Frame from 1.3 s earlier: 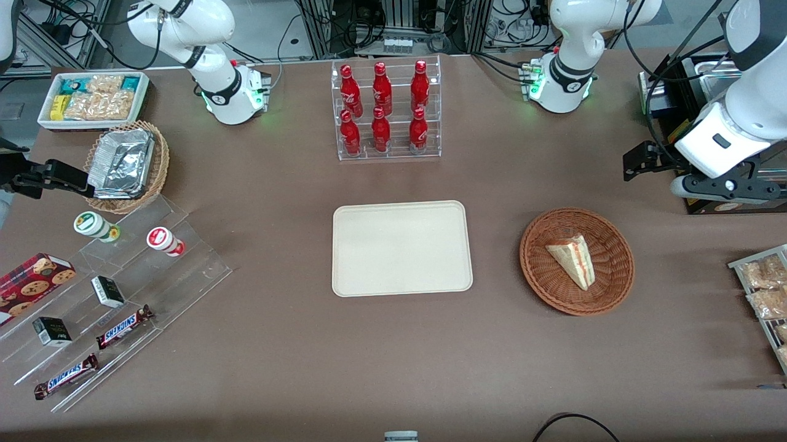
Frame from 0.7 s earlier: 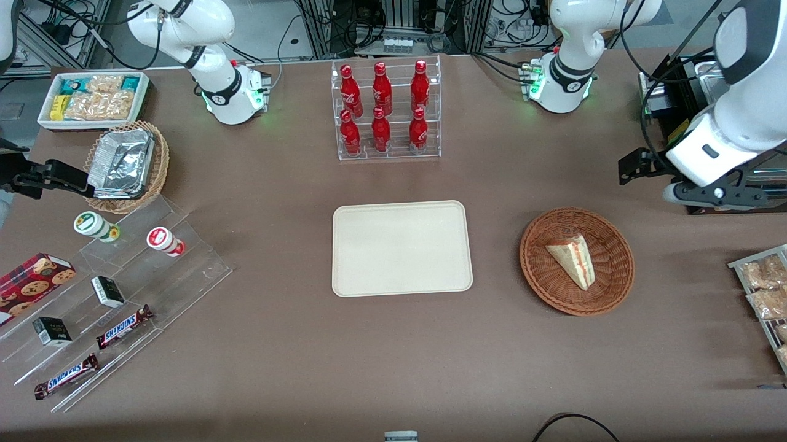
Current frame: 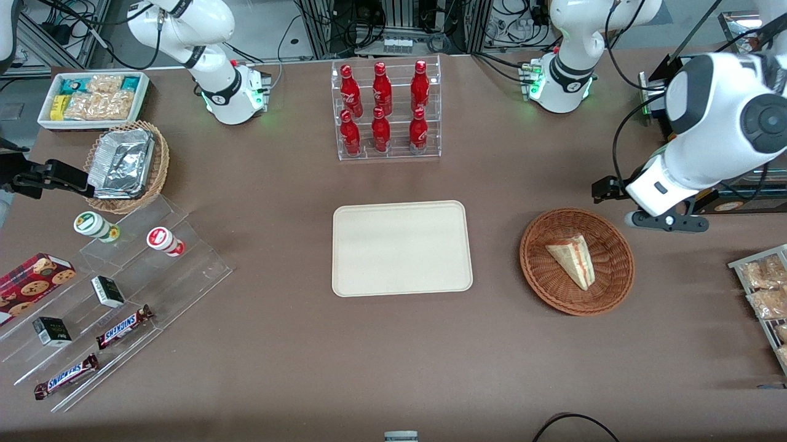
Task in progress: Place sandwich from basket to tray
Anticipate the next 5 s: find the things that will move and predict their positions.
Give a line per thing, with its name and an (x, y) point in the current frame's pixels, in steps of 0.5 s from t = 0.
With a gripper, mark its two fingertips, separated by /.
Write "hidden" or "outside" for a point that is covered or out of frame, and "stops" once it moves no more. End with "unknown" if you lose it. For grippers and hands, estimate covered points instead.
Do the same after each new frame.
triangular sandwich: (573, 260) (573, 260) (573, 260) (573, 260) (573, 260) (573, 260) (573, 260) (569, 257) (556, 254) (509, 256) (458, 256)
gripper: (597, 200)/(639, 204) (588, 219)/(627, 221) (581, 238)/(615, 229) (576, 255)/(600, 234) (567, 256)/(589, 234) (562, 261)/(583, 239) (563, 259)/(577, 244) (568, 251)/(575, 246) (556, 244)/(561, 241) (513, 245)/(518, 243) (451, 241)/(457, 240)

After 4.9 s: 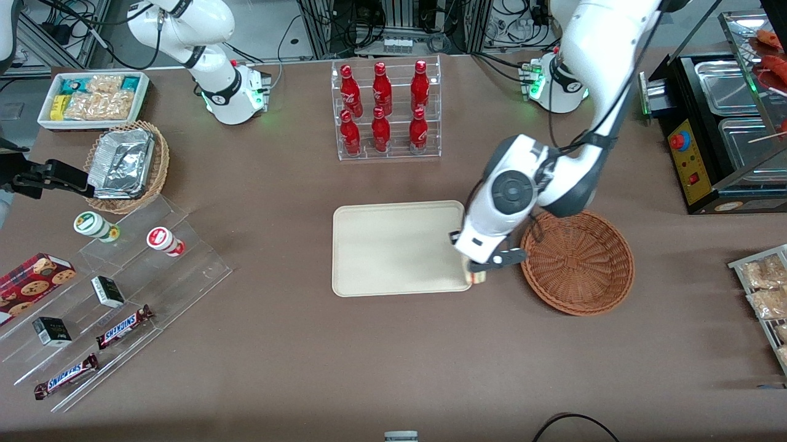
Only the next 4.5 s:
triangular sandwich: (473, 258) (423, 252) (403, 250) stops
gripper: (468, 242)/(473, 241) (416, 238)/(422, 236) (398, 236)/(404, 235) (397, 236)/(402, 234) (392, 238)/(406, 234) (380, 239)/(413, 230) (410, 232)/(449, 225) (510, 236)/(553, 234) (584, 218)/(630, 220) (601, 203)/(648, 207)

